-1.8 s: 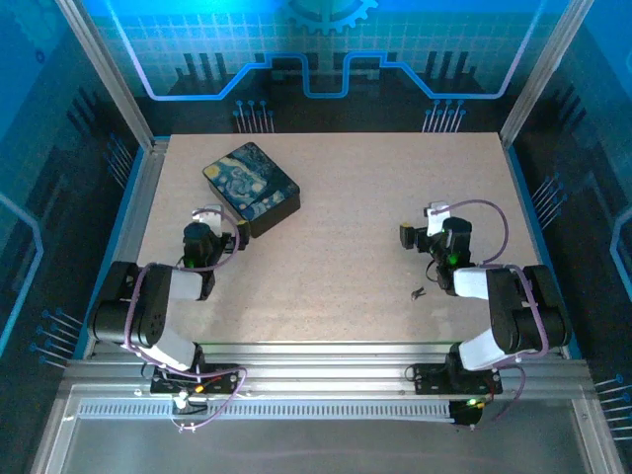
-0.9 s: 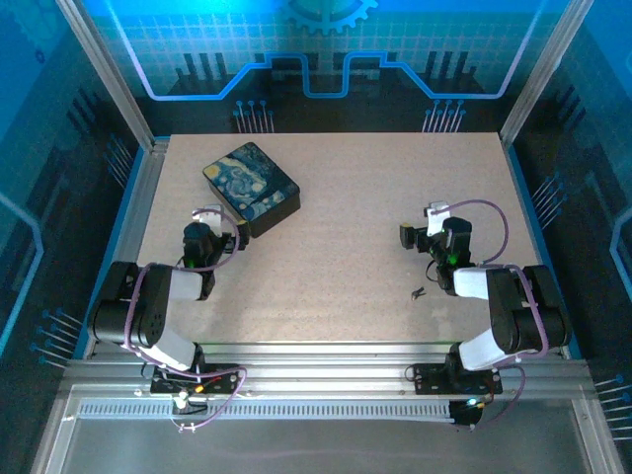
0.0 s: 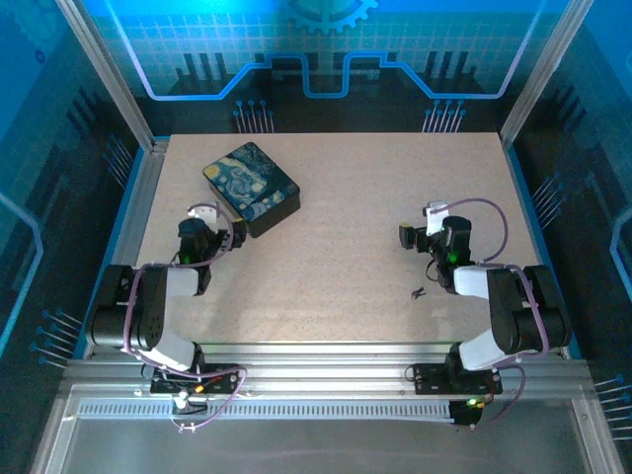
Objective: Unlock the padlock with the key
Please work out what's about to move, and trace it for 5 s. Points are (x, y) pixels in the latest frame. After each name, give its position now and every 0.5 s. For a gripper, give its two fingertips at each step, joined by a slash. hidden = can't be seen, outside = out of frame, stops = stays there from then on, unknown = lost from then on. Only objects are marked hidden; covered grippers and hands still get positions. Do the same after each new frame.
Starry Night tin box: (252, 189) (252, 189) (263, 189) (285, 191) (336, 216) (327, 225) (302, 223) stops
small keys on a ring: (418, 293) (418, 293) (418, 293) (418, 293) (418, 293) (418, 293) (418, 293) (418, 293) (418, 293) (405, 280) (392, 266)
robot's left gripper: (206, 220)/(238, 220) (194, 176)/(224, 161) (218, 208)/(241, 191) (256, 200)/(278, 195) (309, 219)/(328, 222) (278, 213)/(301, 208) (220, 194)/(252, 181) (208, 203)/(237, 187) (237, 222)/(269, 210) (244, 221)/(277, 210) (266, 224)/(301, 222)
robot's right gripper: (406, 225)/(437, 219) (402, 192)/(432, 186) (377, 211)/(404, 204) (358, 218)/(385, 210) (358, 211)/(381, 209) (340, 240)/(363, 239) (297, 246)/(322, 244) (383, 251)/(401, 256) (419, 286)/(432, 293) (415, 289)/(422, 293) (413, 280)/(415, 281)

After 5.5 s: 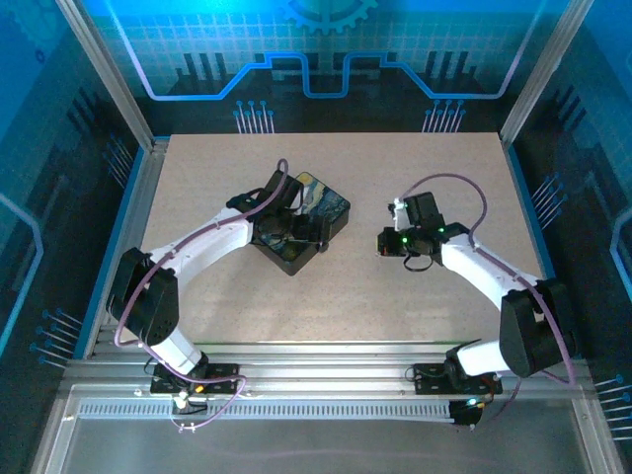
small keys on a ring: (379, 253) (342, 237) (334, 230) (329, 227) (325, 223) (319, 217) (317, 214) (317, 214) (315, 214) (315, 214) (330, 221)
robot's left gripper: (296, 232)/(324, 233) (324, 230)/(336, 230) (324, 217)/(330, 216) (325, 215)/(328, 214) (321, 211)/(321, 211) (311, 204)/(311, 204) (312, 203)/(312, 203) (311, 202)/(311, 202) (310, 202)/(310, 202) (310, 200)/(310, 200) (296, 214)/(308, 206)
robot's right gripper: (379, 243)/(380, 243) (344, 227)/(344, 227) (335, 225)/(335, 224) (329, 221)/(329, 221) (325, 217)/(325, 216) (324, 218)/(328, 219) (315, 211)/(320, 214) (316, 211)/(319, 214) (316, 211)/(317, 213) (315, 211)/(315, 211) (337, 212)/(337, 212)

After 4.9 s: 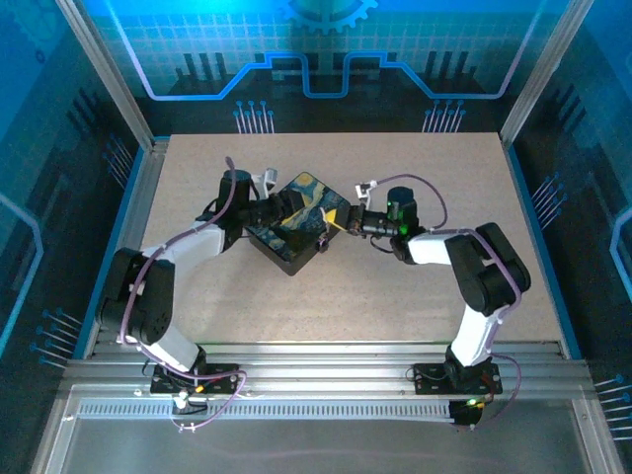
Starry Night tin box: (297, 222) (297, 222) (293, 215) (286, 205) (286, 205) (287, 201) (287, 199) (289, 201) (296, 207) (306, 211) (305, 210)
small metal padlock: (323, 244) hidden hidden hidden hidden hidden hidden hidden (308, 238) (323, 238) hidden
small keys on a ring: (325, 220) (352, 223) (367, 226) (362, 228) (358, 230) (357, 233) (353, 241) (343, 258) (333, 270) (339, 264) (363, 251)
robot's left gripper: (298, 210)/(307, 203) (317, 251)/(334, 248) (286, 250)/(308, 243) (272, 246)/(296, 242) (282, 236)/(305, 232) (284, 235)/(299, 231) (291, 229)/(299, 227) (293, 239)/(301, 236) (304, 242)/(311, 238) (304, 248)/(314, 242) (311, 247)/(333, 241)
robot's right gripper: (327, 216)/(328, 217) (366, 212)/(367, 212) (370, 224)/(370, 224) (364, 226)/(364, 226) (359, 229)/(360, 229) (359, 229)/(359, 229) (358, 238)/(359, 238) (344, 260)/(344, 260) (335, 266)/(335, 266) (340, 259)/(341, 259) (369, 246)/(369, 246)

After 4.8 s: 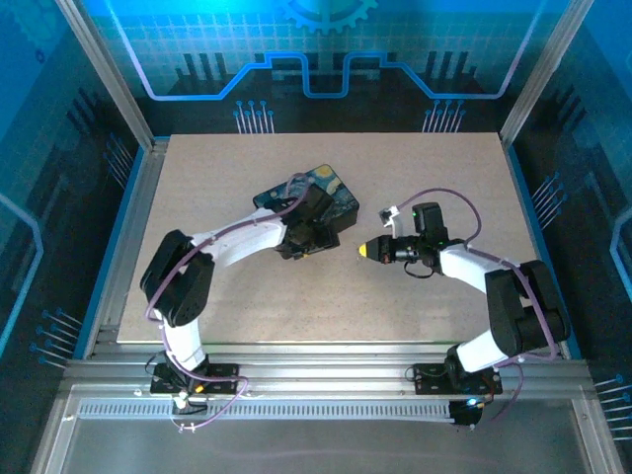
Starry Night tin box: (306, 211) (304, 207) (303, 204) (303, 202) (303, 200) (304, 198) (305, 197) (304, 196) (303, 195) (303, 196) (306, 203)
small keys on a ring: (359, 254) (368, 246) (367, 246) (366, 245) (365, 245) (365, 245) (365, 244) (364, 246) (363, 249) (358, 253) (341, 263)
robot's left gripper: (308, 251)/(331, 244) (314, 239)/(335, 233) (311, 235)/(326, 231) (310, 235)/(323, 232) (311, 226)/(325, 223) (313, 223)/(327, 220) (308, 226)/(325, 221) (308, 224)/(321, 220) (310, 222)/(318, 219) (309, 229)/(317, 227) (315, 237)/(323, 234)
robot's right gripper: (361, 249)/(362, 249) (372, 244)/(372, 244) (370, 243)/(371, 243) (370, 242)/(370, 242) (369, 242)/(370, 242) (369, 242)/(369, 242) (369, 242)/(369, 242) (369, 242)/(369, 242) (369, 242)/(369, 242) (362, 255)/(362, 255) (342, 262)/(342, 262)

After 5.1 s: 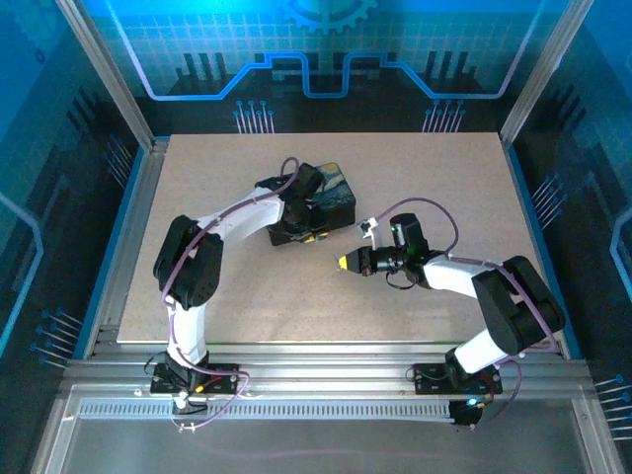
small keys on a ring: (339, 265) (333, 268) (340, 263) (354, 257) (362, 252) (362, 252) (361, 253) (358, 258) (350, 270) (331, 265) (327, 262)
robot's left gripper: (315, 237)/(322, 234) (318, 249)/(324, 246) (316, 247)/(325, 241) (312, 248)/(334, 243) (312, 242)/(333, 238) (314, 239)/(328, 235) (317, 233)/(327, 230) (316, 232)/(324, 231) (311, 242)/(319, 240) stops
robot's right gripper: (341, 261)/(342, 261) (336, 262)/(336, 262) (345, 259)/(346, 259) (357, 253)/(358, 253) (366, 249)/(367, 249) (366, 249)/(366, 249) (366, 250)/(366, 250) (362, 256)/(362, 255) (352, 267)/(352, 267) (334, 262)/(335, 262) (327, 262)/(328, 262)

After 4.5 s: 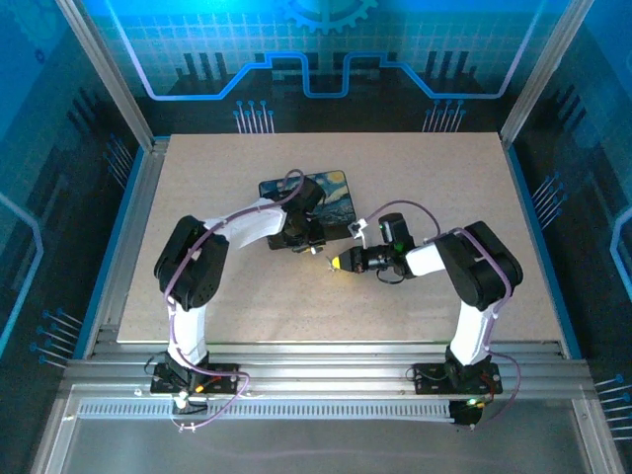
Starry Night tin box: (308, 209) (307, 208) (306, 207) (307, 204) (307, 204) (307, 204) (307, 202) (307, 199) (307, 197) (308, 200) (311, 207)
small metal padlock: (313, 249) (314, 248) (315, 245) (318, 236) hidden hidden hidden hidden hidden hidden hidden
small keys on a ring: (331, 265) (327, 262) (324, 259) (325, 257) (335, 257) (350, 254) (350, 253) (351, 253) (351, 253) (344, 257) (334, 259)
robot's left gripper: (311, 248)/(318, 246) (311, 247)/(318, 244) (311, 246)/(317, 243) (316, 244)/(316, 244) (305, 252)/(320, 245) (308, 247)/(326, 242) (307, 239)/(322, 235) (308, 232)/(321, 229) (309, 228)/(318, 226) (308, 232)/(317, 231) (307, 240)/(316, 238)
robot's right gripper: (334, 262)/(334, 262) (327, 261)/(328, 261) (327, 257)/(328, 257) (327, 254)/(327, 254) (341, 252)/(341, 252) (356, 251)/(356, 251) (356, 250)/(356, 250) (355, 250)/(356, 250) (355, 250)/(355, 250) (349, 255)/(350, 255) (336, 260)/(336, 260)

